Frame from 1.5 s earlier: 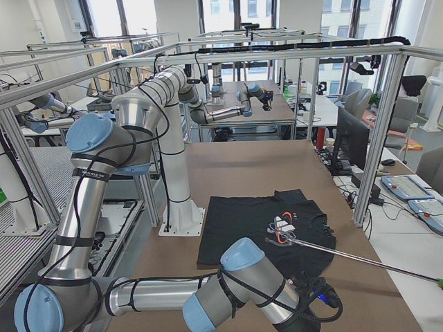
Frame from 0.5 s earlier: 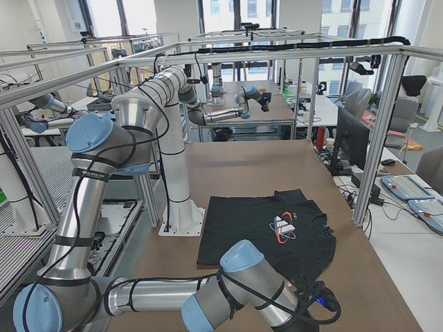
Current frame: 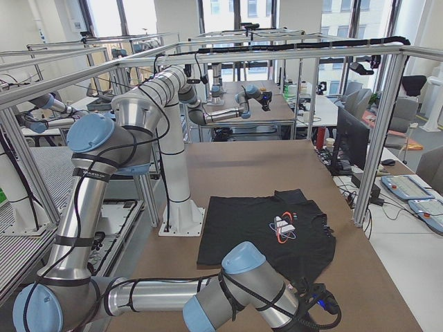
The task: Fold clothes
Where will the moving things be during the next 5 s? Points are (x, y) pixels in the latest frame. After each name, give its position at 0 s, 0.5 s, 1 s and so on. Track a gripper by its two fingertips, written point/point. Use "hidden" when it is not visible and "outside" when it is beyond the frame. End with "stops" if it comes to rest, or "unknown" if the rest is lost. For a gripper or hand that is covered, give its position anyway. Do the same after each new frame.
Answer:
right gripper: outside outside outside (324, 307)/(322, 299) (311, 302)/(309, 295) (310, 300)/(308, 293) (310, 298)/(308, 291) (309, 296)/(307, 289) (309, 294)/(307, 289) (308, 291)/(307, 289) (301, 265)/(300, 263)

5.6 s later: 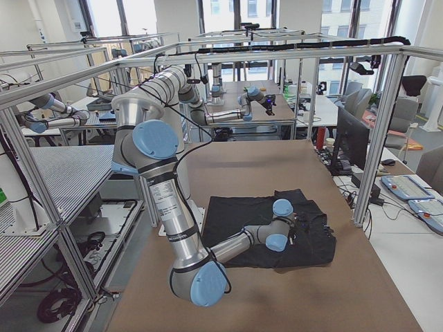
left gripper: (269, 116)/(273, 115) (269, 116)/(273, 115) (269, 117)/(273, 116) (269, 118)/(273, 117) (280, 137)/(283, 135) (292, 158)/(293, 154) (296, 171)/(298, 166) (297, 178)/(297, 174) (297, 186)/(297, 181) (297, 189)/(297, 185) (298, 190)/(298, 186)

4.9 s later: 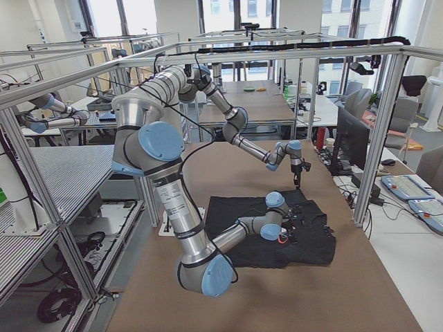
left gripper: (298, 190)/(298, 186) (298, 190)/(298, 187) (298, 190)/(298, 188) (297, 189)/(297, 188) (295, 187)/(295, 186) (289, 188)/(290, 186) (284, 188)/(284, 187) (279, 189)/(280, 187) (280, 194)/(281, 193) (283, 200)/(284, 198) (289, 205)/(289, 204)

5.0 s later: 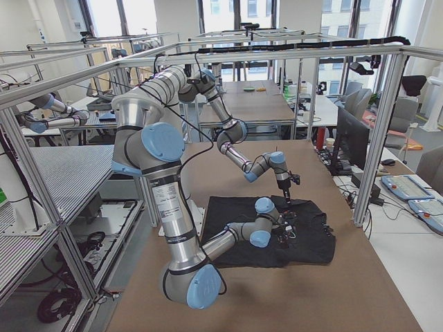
left gripper: (289, 205)/(289, 204) (290, 207)/(291, 204) (286, 206)/(287, 201) (269, 200)/(270, 196) (260, 196)/(261, 192) (255, 193)/(256, 190) (250, 191)/(251, 187) (249, 190)/(251, 187) (250, 190)/(251, 187) (241, 192)/(243, 188) (229, 194)/(230, 191)
right gripper: (284, 248)/(283, 246) (284, 248)/(282, 243) (277, 250)/(275, 243) (258, 253)/(255, 247) (239, 258)/(235, 252) (219, 264)/(216, 258) (200, 269)/(196, 263) (197, 269)/(193, 264) (197, 267)/(195, 263) (197, 265)/(196, 261) (197, 262)/(196, 259)

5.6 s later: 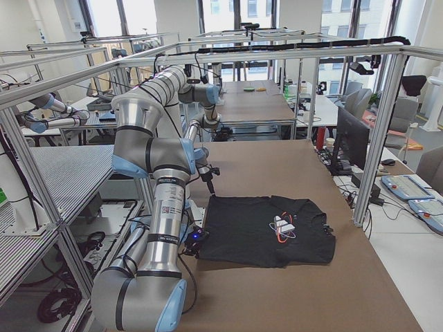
black printed T-shirt: (267, 231) (267, 231) (267, 231) (267, 231) (267, 230) (267, 230) (273, 229) (282, 228) (286, 228) (289, 227) (292, 227)
left gripper: (213, 197)/(214, 194) (212, 198)/(212, 194) (210, 198)/(211, 195) (210, 197)/(210, 196) (210, 193)/(210, 191) (210, 188)/(210, 187) (229, 182)/(229, 181) (253, 175)/(255, 173) (263, 169)/(264, 167) (271, 169)/(272, 168) (280, 173)/(281, 172)
right gripper: (197, 259)/(197, 257) (197, 258)/(197, 256) (197, 258)/(197, 256) (198, 258)/(197, 256) (199, 256)/(199, 254) (201, 254)/(200, 252) (222, 246)/(222, 244) (250, 237)/(251, 235) (263, 233)/(264, 231) (277, 236)/(278, 234) (293, 242)/(294, 240)

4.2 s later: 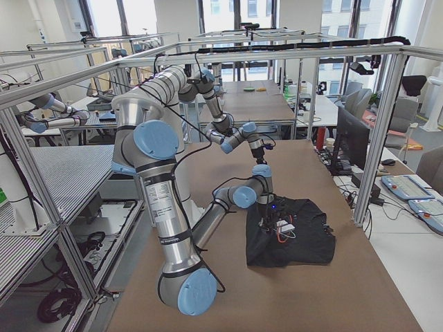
black printed T-shirt: (287, 228) (290, 227) (294, 227) (296, 227) (299, 227) stops
left gripper: (265, 167)/(267, 165) (274, 171)/(276, 169) (283, 175)/(285, 173) (291, 178)/(292, 177) (297, 181)/(299, 179) (302, 183)/(304, 181) (302, 182)/(306, 182) stops
right gripper: (267, 232)/(267, 230) (282, 238)/(283, 236) (298, 244)/(300, 242) (308, 249)/(310, 246) (314, 252)/(316, 250) (318, 255)/(319, 253) (311, 253)/(315, 253) (305, 251)/(310, 253) (299, 249)/(306, 253) stops

